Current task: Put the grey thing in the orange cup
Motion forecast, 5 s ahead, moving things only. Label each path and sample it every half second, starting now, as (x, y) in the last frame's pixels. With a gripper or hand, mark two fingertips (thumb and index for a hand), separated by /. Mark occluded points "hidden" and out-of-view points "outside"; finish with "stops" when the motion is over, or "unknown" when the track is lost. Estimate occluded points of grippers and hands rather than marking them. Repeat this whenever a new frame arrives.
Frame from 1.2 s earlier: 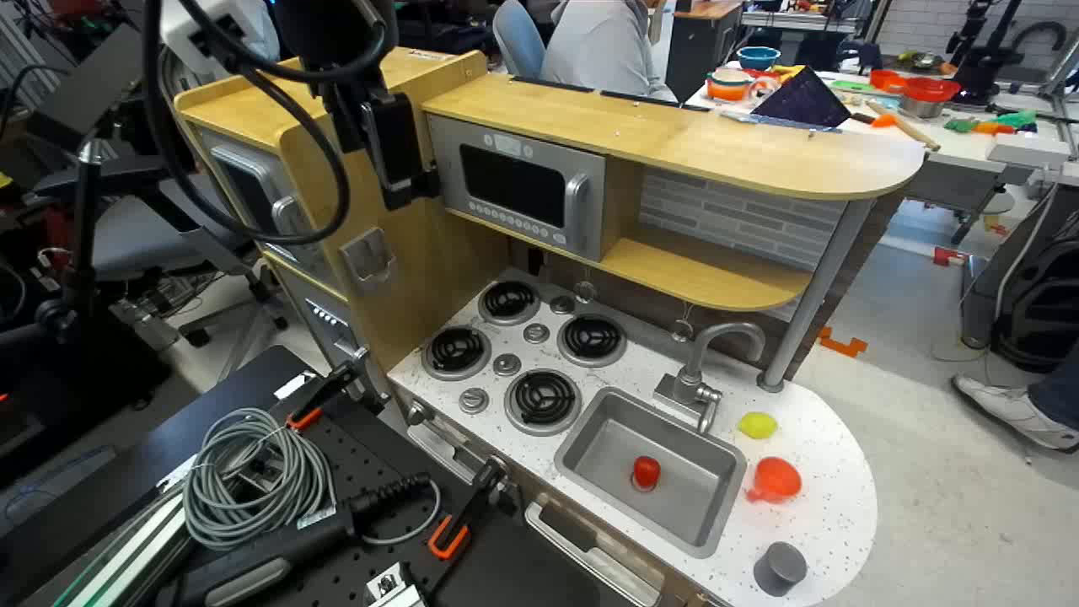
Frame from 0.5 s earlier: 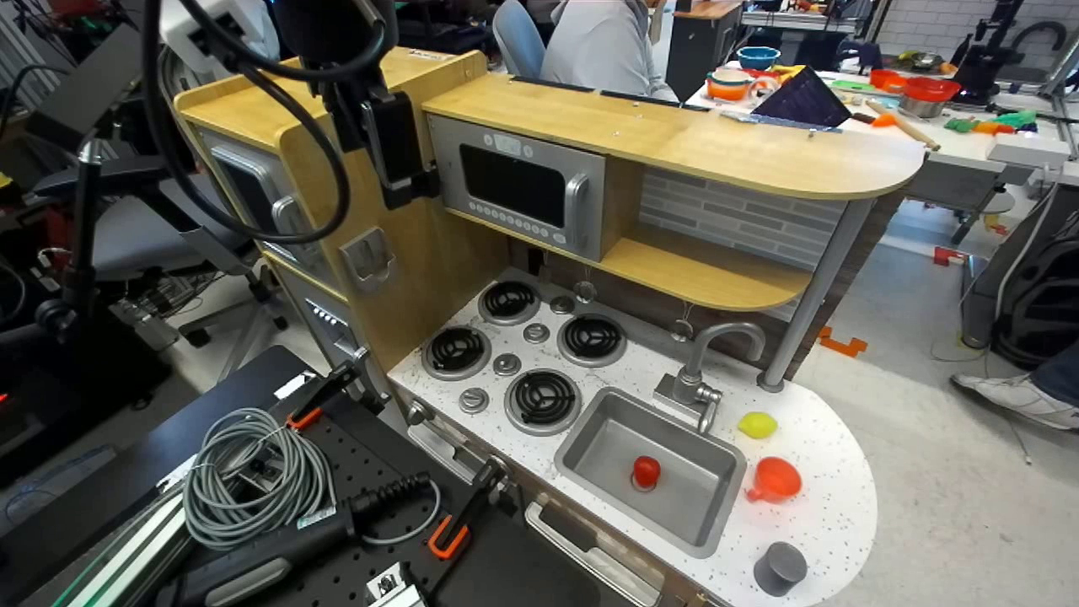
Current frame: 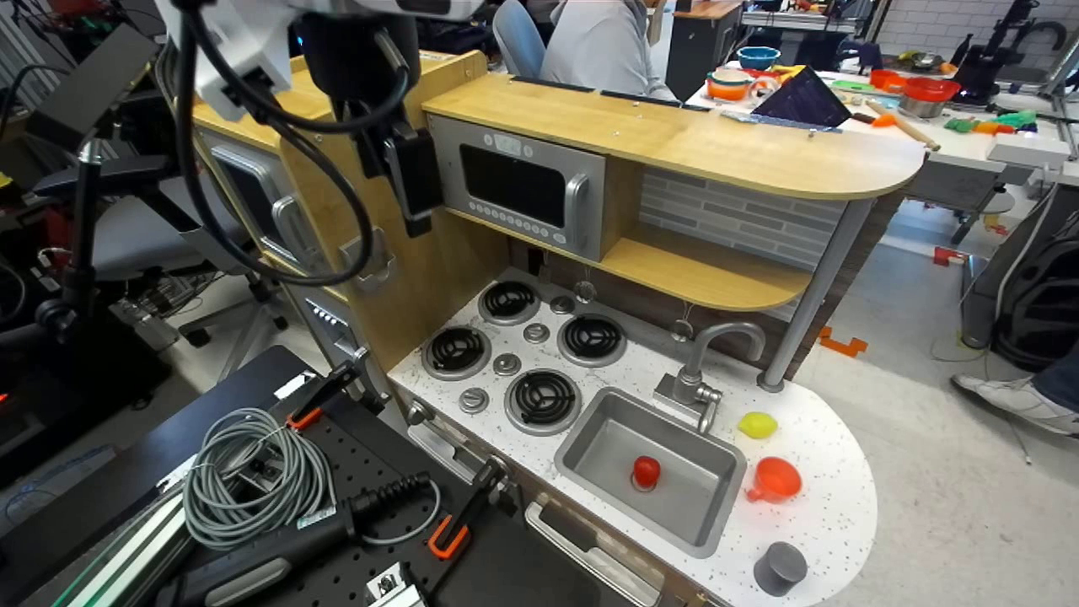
human hand on the left: outside outside (806, 29)/(816, 34) outside outside outside outside outside outside (708, 101)/(720, 108) (708, 101)/(720, 108)
gripper: (419, 230)/(379, 177) (556, 353)/(512, 297) (686, 481)/(635, 413) (787, 554)/(726, 480) (856, 605)/(781, 528) outside/(794, 568) (841, 592)/(765, 527) (845, 600)/(768, 538) (840, 601)/(764, 541) (837, 605)/(762, 549) (813, 598)/(772, 568)

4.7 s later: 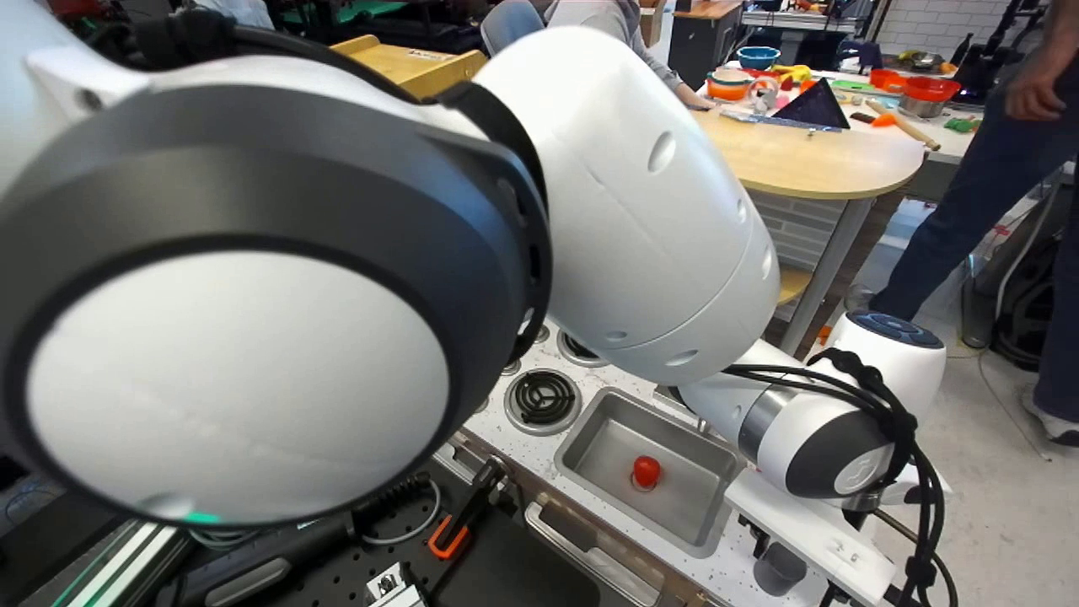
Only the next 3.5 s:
grey cylinder: (779, 568) (797, 557) (802, 506) (797, 468) (790, 462) (782, 473) stops
human hand on the right: (1006, 91)/(1012, 116) (960, 82)/(969, 100) (925, 55)/(914, 55) (942, 45)/(932, 45) (955, 53)/(945, 54) (961, 46)/(951, 47) (946, 40)/(936, 41) (932, 40)/(922, 40)
gripper: (826, 605)/(763, 557) (818, 587)/(781, 560) (822, 504)/(786, 480) (815, 471)/(782, 449) (808, 476)/(776, 455) (807, 490)/(765, 460) (837, 480)/(772, 436) (873, 497)/(797, 447)

